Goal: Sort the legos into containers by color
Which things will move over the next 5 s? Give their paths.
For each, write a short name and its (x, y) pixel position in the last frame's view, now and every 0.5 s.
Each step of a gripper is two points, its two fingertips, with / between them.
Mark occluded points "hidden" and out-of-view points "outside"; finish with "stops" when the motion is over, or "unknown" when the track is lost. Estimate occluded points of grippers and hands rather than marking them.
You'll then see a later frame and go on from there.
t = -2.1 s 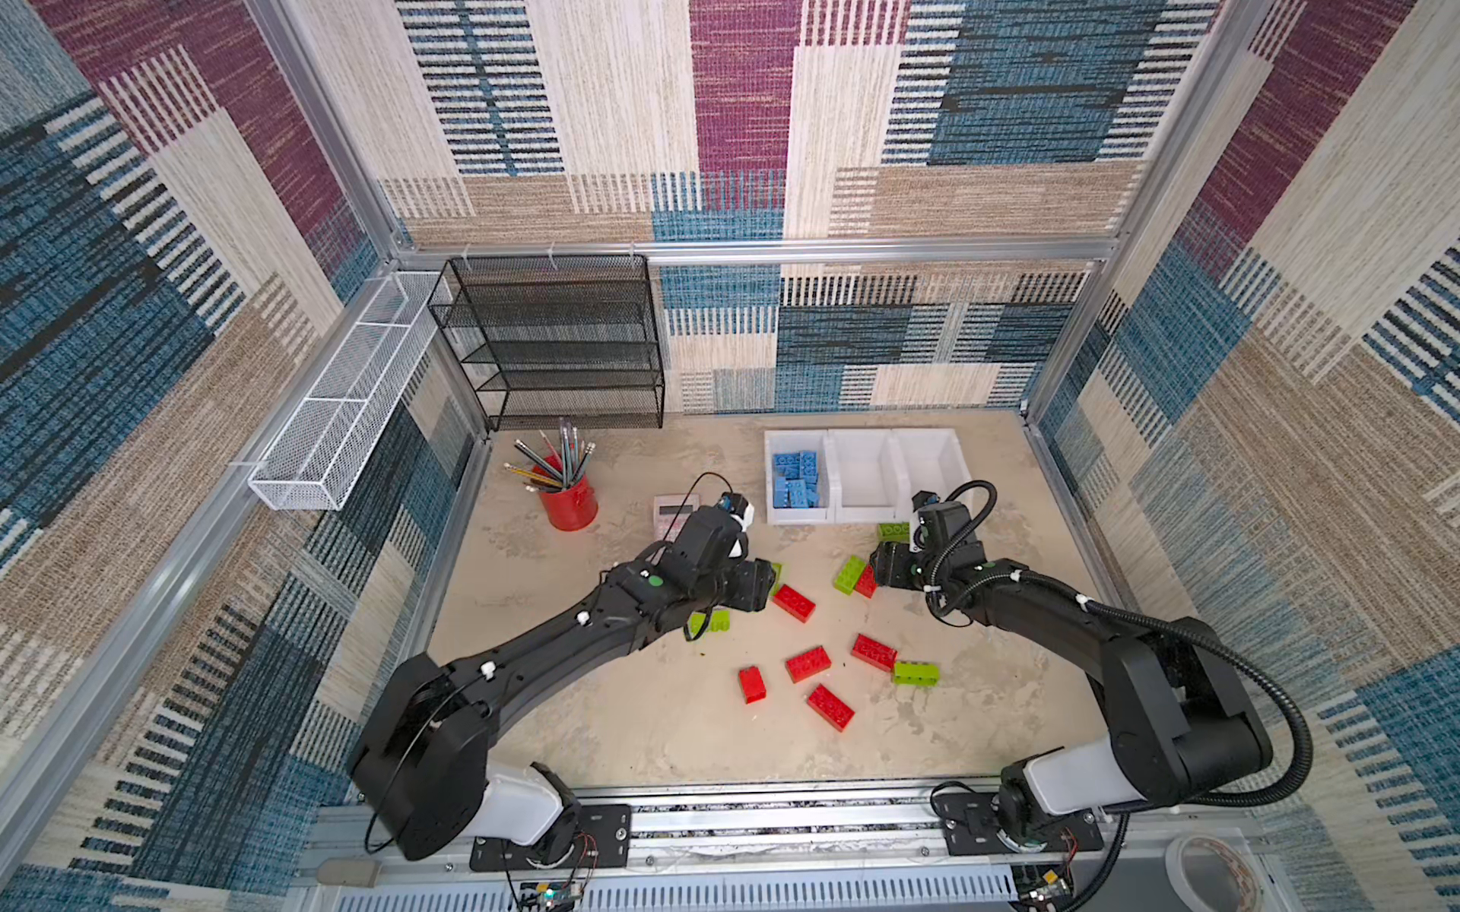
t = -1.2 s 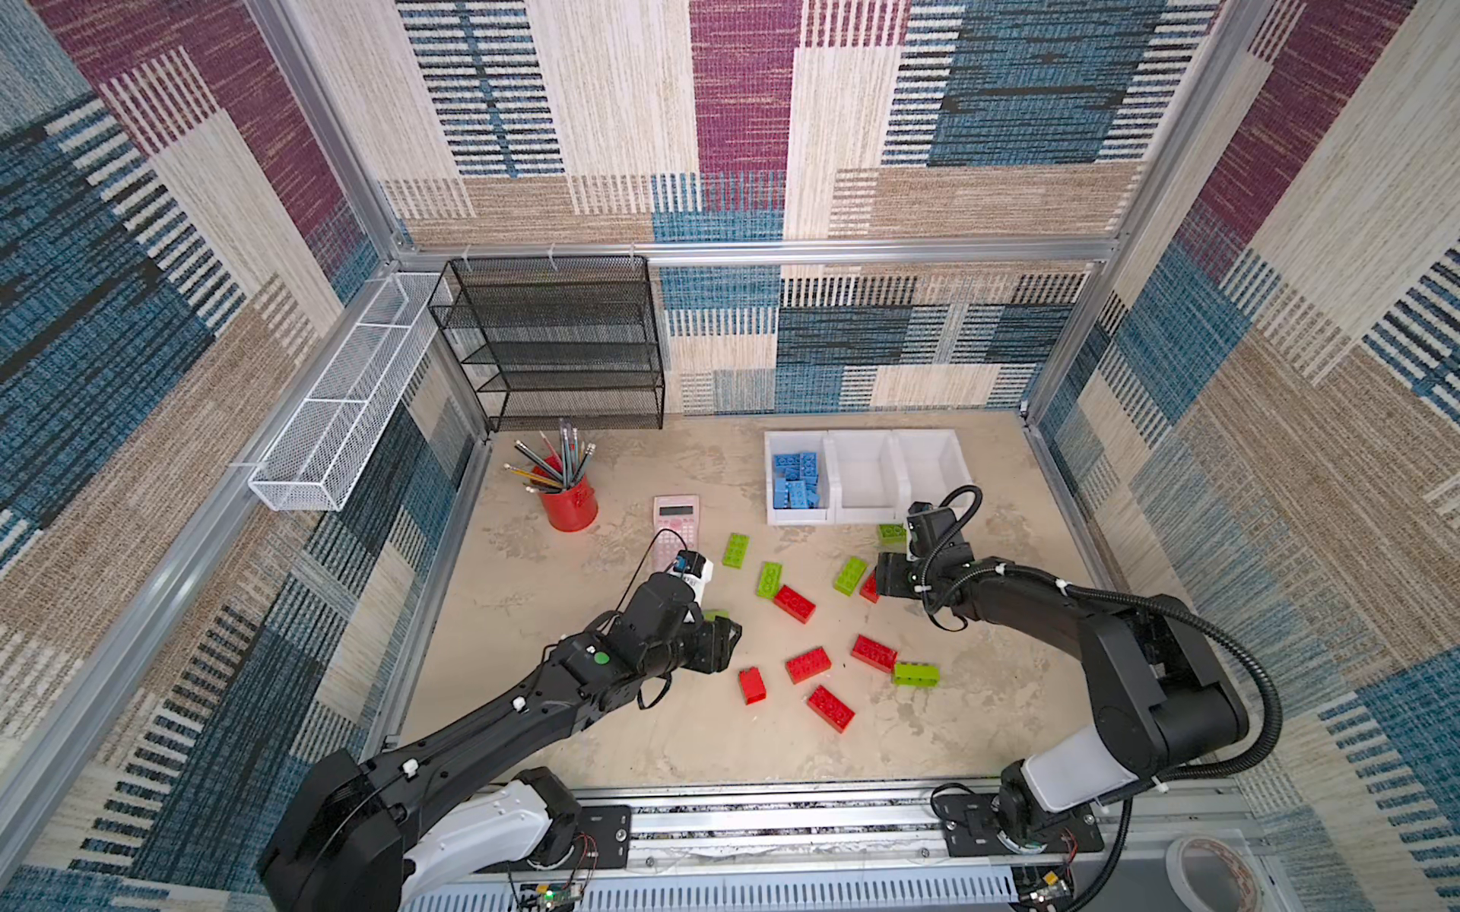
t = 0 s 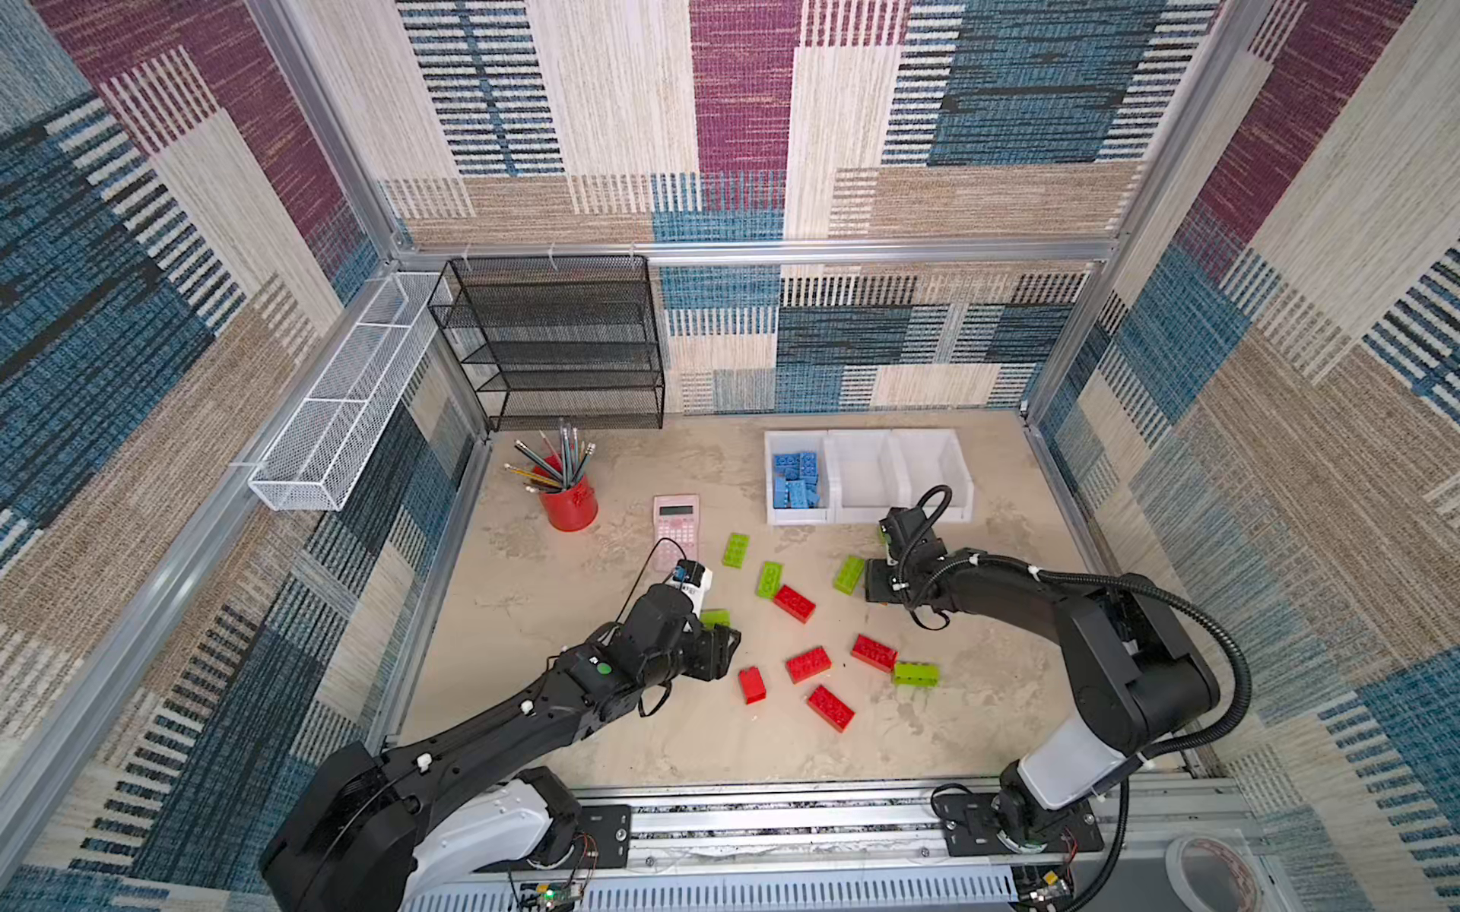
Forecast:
left gripper: (741, 636)/(728, 675) (740, 638)/(726, 675) (739, 638)/(725, 677) (745, 636)/(734, 674) (760, 641)/(751, 682) (779, 659)/(769, 697) (776, 675)/(767, 704) (768, 679)/(760, 706) (776, 667)/(769, 695) (816, 589)/(807, 617) (857, 514)/(847, 541)
right gripper: (867, 568)/(867, 600) (868, 544)/(868, 576) (857, 494)/(858, 528) (849, 466)/(850, 499) (851, 463)/(853, 495) (858, 492)/(866, 527) (859, 522)/(875, 561) (857, 529)/(875, 570) (856, 531)/(874, 572) (866, 558)/(884, 602) (870, 578)/(890, 624)

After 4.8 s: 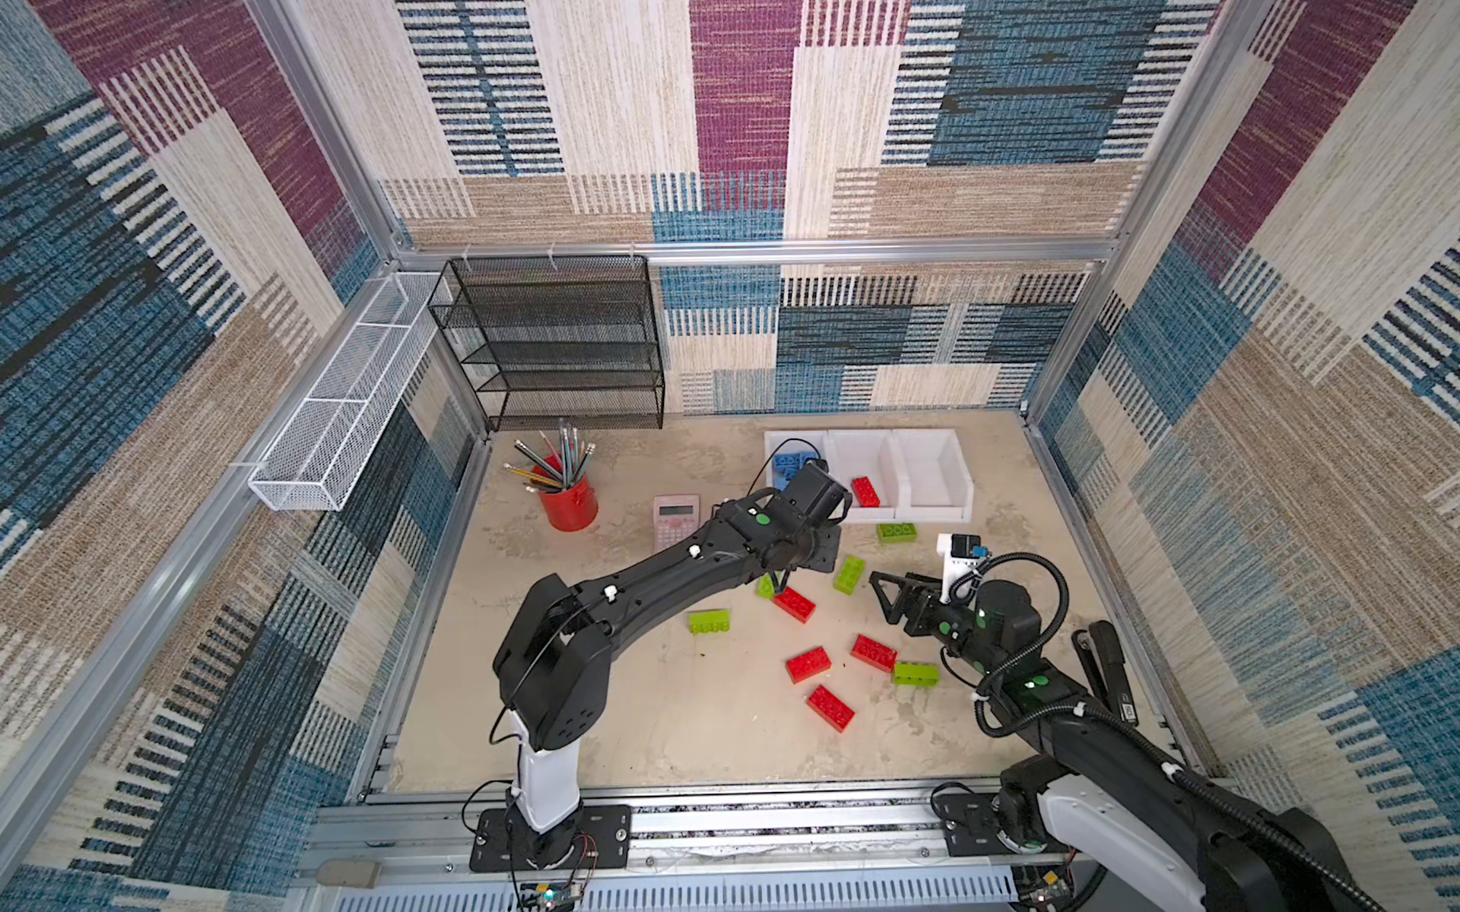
long red lego brick: (794, 602) (794, 602) (794, 602) (794, 602) (794, 602) (794, 602) (794, 602) (794, 602) (793, 601) (805, 575) (834, 522)
left gripper: (839, 543)/(830, 570) (869, 486)/(861, 512) (875, 462)/(867, 487) (879, 455)/(870, 482) (856, 470)/(847, 502) (793, 510)/(784, 548) (732, 551)/(723, 595) (710, 593)/(702, 640) (705, 606)/(698, 653) (712, 608)/(704, 652) (726, 607)/(718, 647)
right gripper: (871, 575)/(890, 620) (868, 582)/(889, 628) (864, 589)/(884, 634) (858, 590)/(878, 634) (842, 590)/(863, 632) (814, 600)/(836, 634) (787, 610)/(810, 637) (788, 617)/(812, 645) (795, 614)/(816, 645) (807, 590)/(824, 621) (830, 537)/(843, 568)

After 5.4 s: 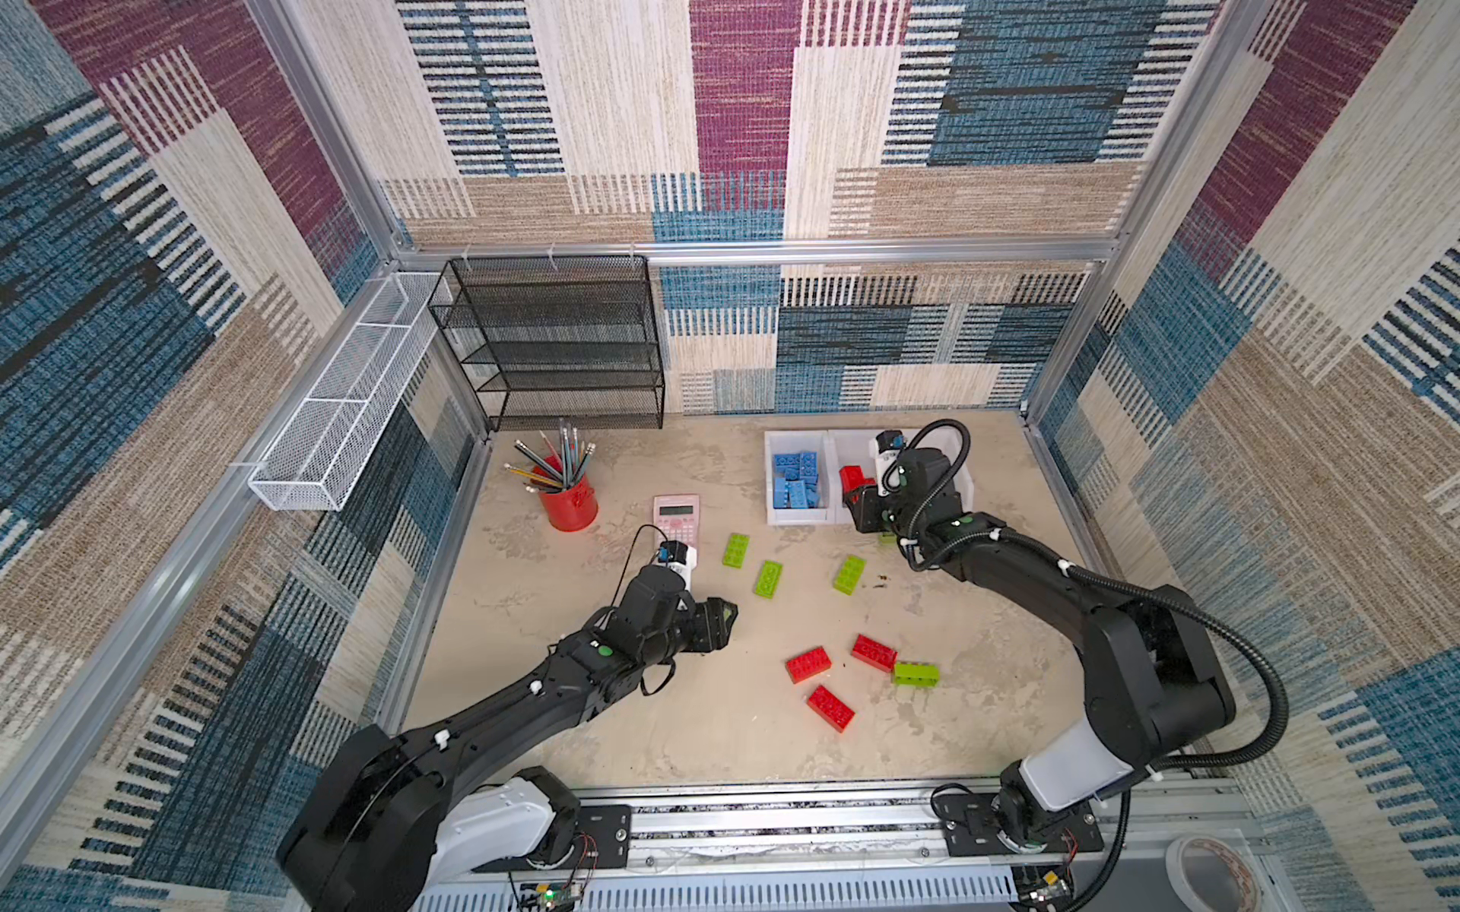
left gripper: (737, 606)/(728, 643) (767, 600)/(757, 632) (789, 611)/(778, 643) (796, 654)/(778, 691) (808, 675)/(789, 705) (824, 666)/(805, 693) (830, 663)/(810, 691) (835, 634)/(814, 663) (858, 554)/(840, 582) (868, 500)/(854, 526) (871, 479)/(858, 502)
right gripper: (846, 497)/(858, 529) (858, 471)/(866, 500) (846, 465)/(860, 495) (858, 474)/(874, 513) (865, 499)/(887, 540) (867, 504)/(890, 545) (867, 504)/(890, 547) (885, 515)/(903, 563) (893, 541)/(907, 589) (898, 553)/(909, 602) (896, 555)/(909, 606)

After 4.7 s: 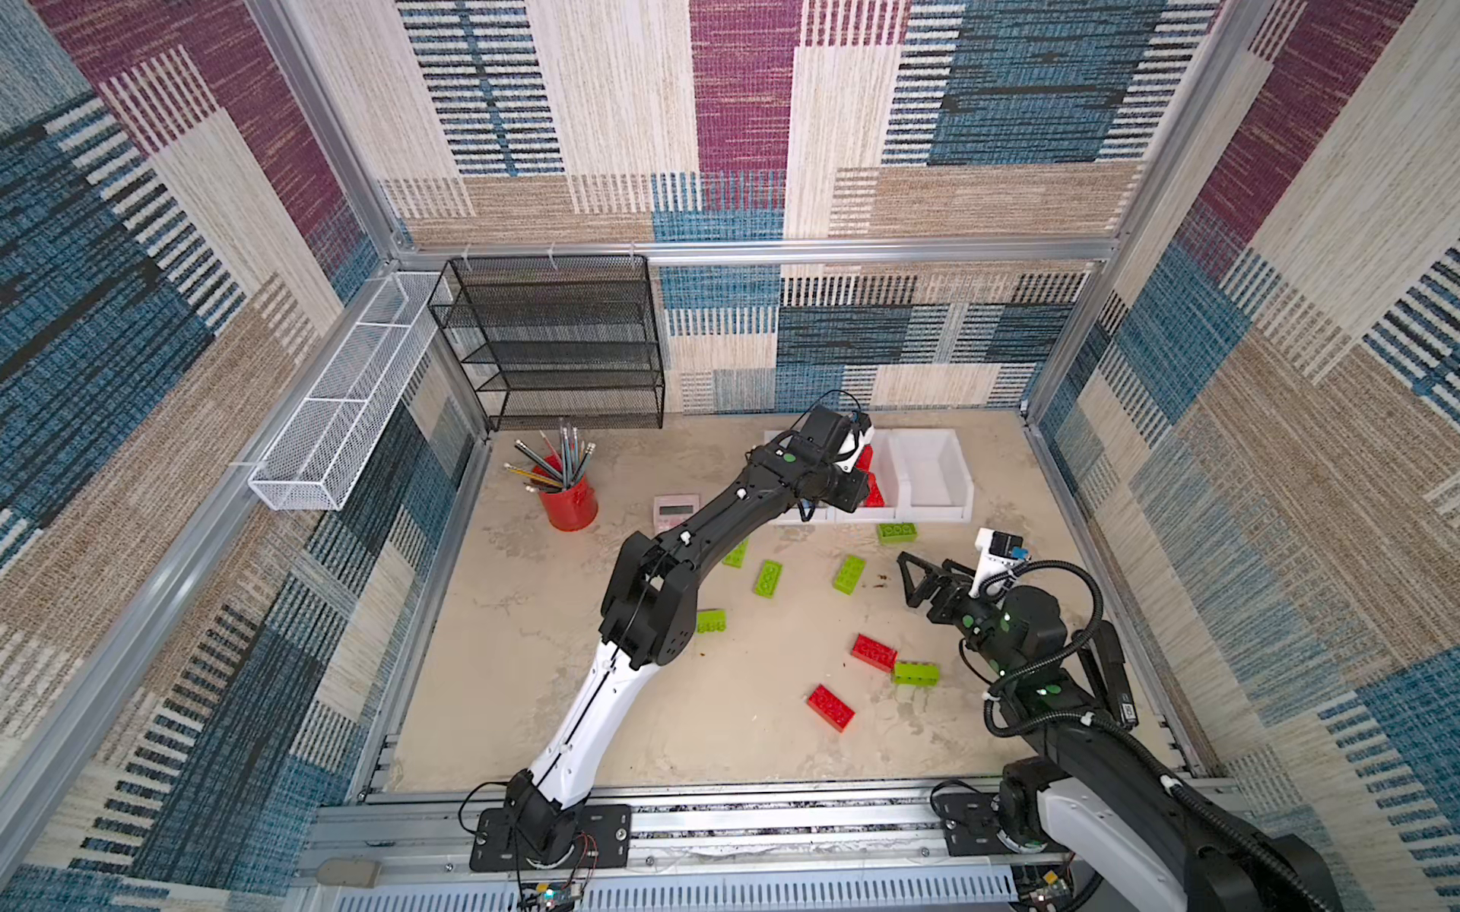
left gripper: (869, 486)/(855, 511) (871, 474)/(860, 497) (870, 465)/(860, 491) (869, 456)/(860, 486) (838, 492)/(827, 527) (807, 528)/(795, 569) (782, 557)/(768, 603) (780, 563)/(766, 609) stops
right gripper: (899, 554)/(910, 604) (894, 556)/(908, 606) (890, 556)/(906, 606) (885, 556)/(903, 606) (872, 589)/(887, 633) (859, 621)/(871, 659) (847, 648)/(855, 680) (837, 648)/(844, 682) (816, 638)/(825, 676) stops

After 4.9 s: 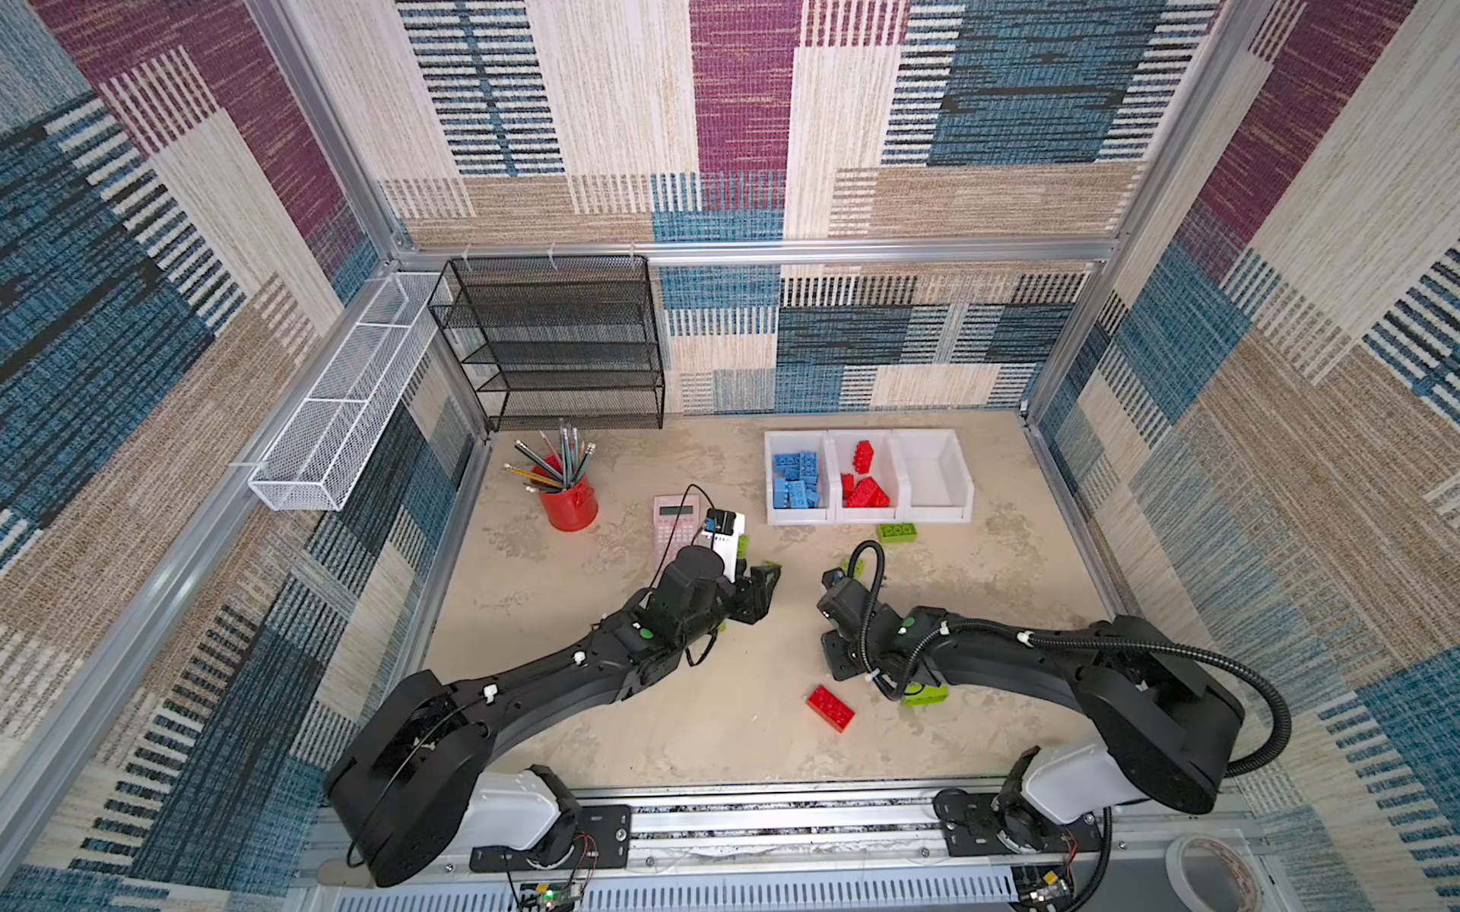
long red lego brick: (830, 707) (830, 707) (830, 707) (830, 707) (830, 707) (830, 707) (830, 707) (834, 704) (853, 690) (868, 673) (873, 657)
left gripper: (780, 565)/(764, 613) (762, 577)/(748, 625) (751, 600)/(739, 646) (755, 604)/(744, 645) (763, 610)/(751, 651) (790, 646)/(768, 686) (806, 692)/(778, 729) (825, 710)/(796, 741) (853, 694)/(828, 722) (871, 682)/(849, 708) (881, 673)/(860, 700)
right gripper: (824, 638)/(835, 677) (810, 604)/(821, 643) (831, 513)/(838, 546) (849, 461)/(855, 486) (843, 443)/(844, 470) (842, 450)/(851, 480) (849, 470)/(870, 505) (860, 482)/(882, 518) (870, 483)/(890, 522) stops

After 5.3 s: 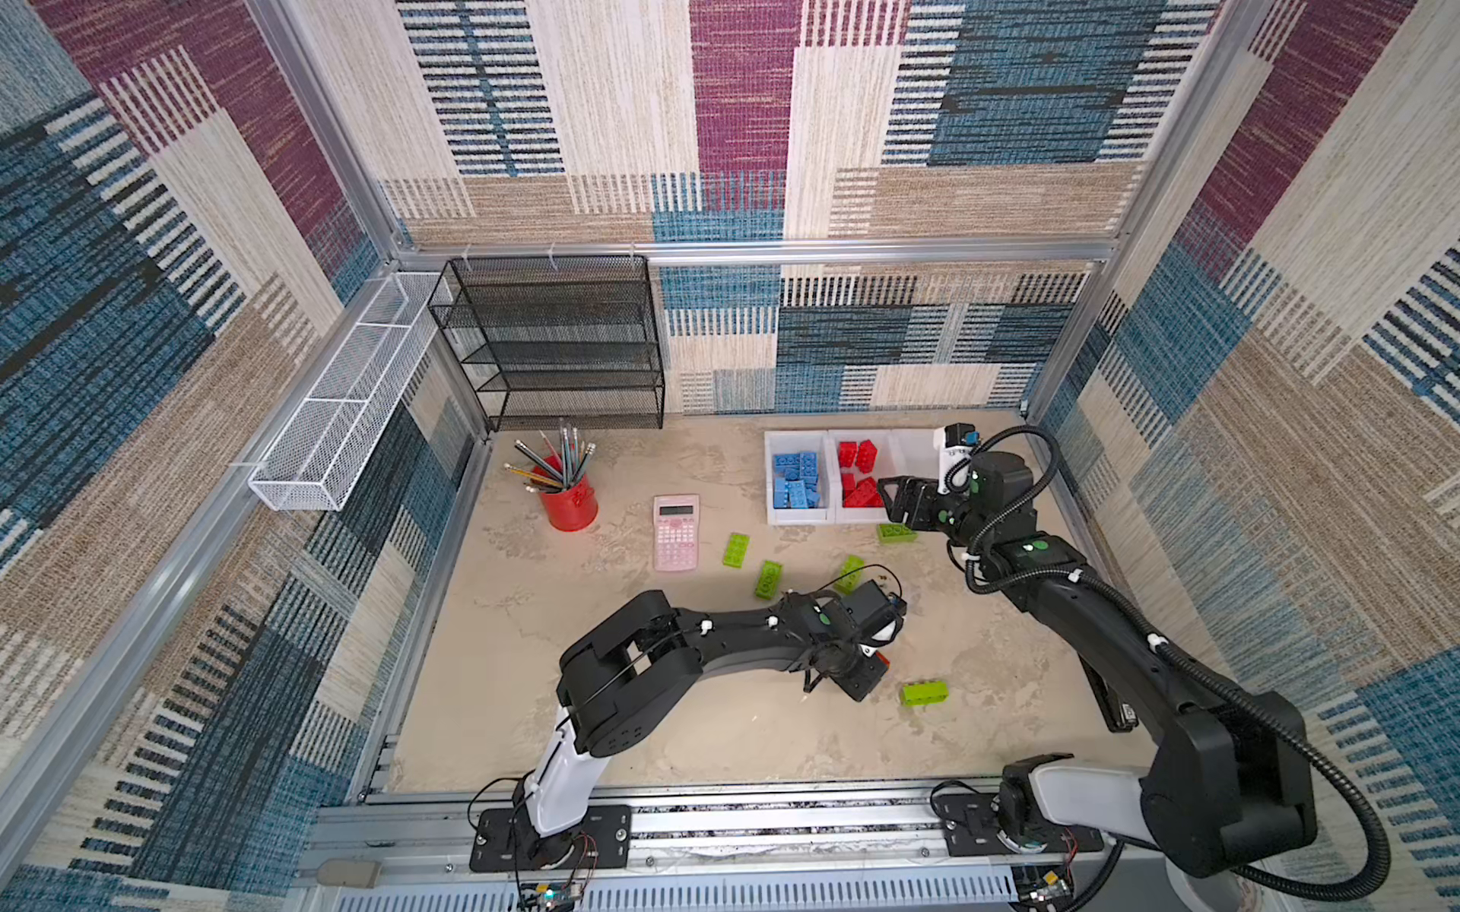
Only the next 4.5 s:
long red lego brick: (871, 654) (835, 595) hidden (869, 472) stops
left gripper: (883, 673)/(860, 700) (844, 613)/(826, 640) (850, 522)/(834, 549) (871, 489)/(857, 517) (878, 473)/(864, 500) (883, 457)/(869, 485) (859, 453)/(847, 484) (802, 525)/(789, 564) (753, 581)/(739, 627) (744, 594)/(731, 642)
right gripper: (878, 479)/(892, 518) (900, 492)/(913, 530) (890, 531)/(908, 572) (888, 543)/(908, 587) (888, 546)/(909, 591) (889, 547)/(910, 594) (871, 549)/(888, 588) (843, 557)/(853, 589) (821, 561)/(826, 591) (825, 559)/(828, 591)

